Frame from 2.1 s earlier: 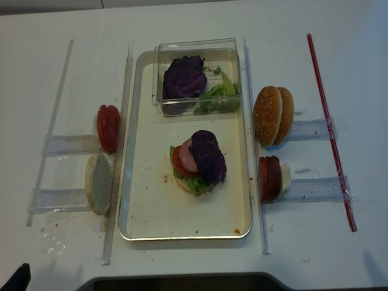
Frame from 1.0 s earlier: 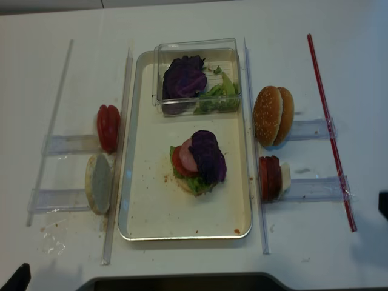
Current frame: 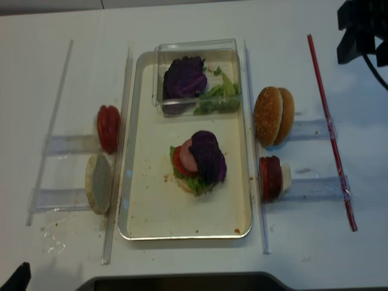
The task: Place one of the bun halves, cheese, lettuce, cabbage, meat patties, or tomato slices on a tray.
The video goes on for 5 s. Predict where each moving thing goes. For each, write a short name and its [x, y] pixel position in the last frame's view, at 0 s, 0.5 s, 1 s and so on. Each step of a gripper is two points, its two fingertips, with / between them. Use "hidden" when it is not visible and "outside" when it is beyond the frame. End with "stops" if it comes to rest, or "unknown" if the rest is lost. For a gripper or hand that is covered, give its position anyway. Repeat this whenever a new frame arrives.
sesame top bun: [268, 116] [268, 116] [268, 116] [268, 116] [268, 116] [267, 116] [264, 115] [262, 111] [260, 107] [254, 99] [244, 86]
right gripper: [340, 62]/[379, 65] [303, 86]/[339, 90] [271, 105]/[304, 110] [259, 101]/[290, 106] [253, 95]/[284, 100] [252, 101]/[281, 104] [252, 105]/[277, 105] [253, 102]/[274, 100] [254, 98]/[271, 95] [251, 90]/[264, 87] [241, 79]/[254, 76]

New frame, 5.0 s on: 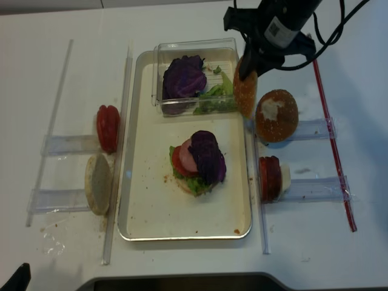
sesame top bun: [245, 87] [228, 84] [196, 101] [193, 114] [190, 127] [192, 126] [189, 132] [187, 141] [189, 144] [192, 145] [194, 146]
right gripper: [242, 79]/[255, 76] [225, 76]/[239, 73] [195, 95]/[209, 93] [192, 107]/[205, 107] [190, 119]/[202, 121] [192, 119]/[204, 123] [190, 123]/[202, 127] [189, 131]/[201, 135] [192, 132]/[204, 138] [195, 133]/[206, 139] [197, 133]/[209, 141]

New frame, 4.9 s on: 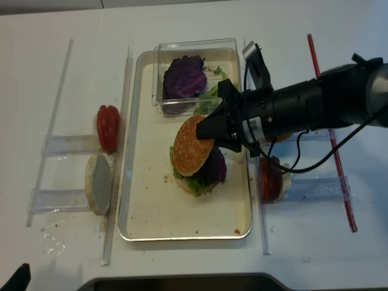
right gripper: [197, 133]/[209, 141] [197, 132]/[209, 141] [198, 133]/[211, 143] [200, 133]/[212, 144] [201, 134]/[213, 144] [203, 135]/[216, 145] [208, 135]/[219, 145] [221, 128]/[233, 136] [247, 114]/[262, 118] [288, 86]/[304, 86] [316, 67]/[333, 64]

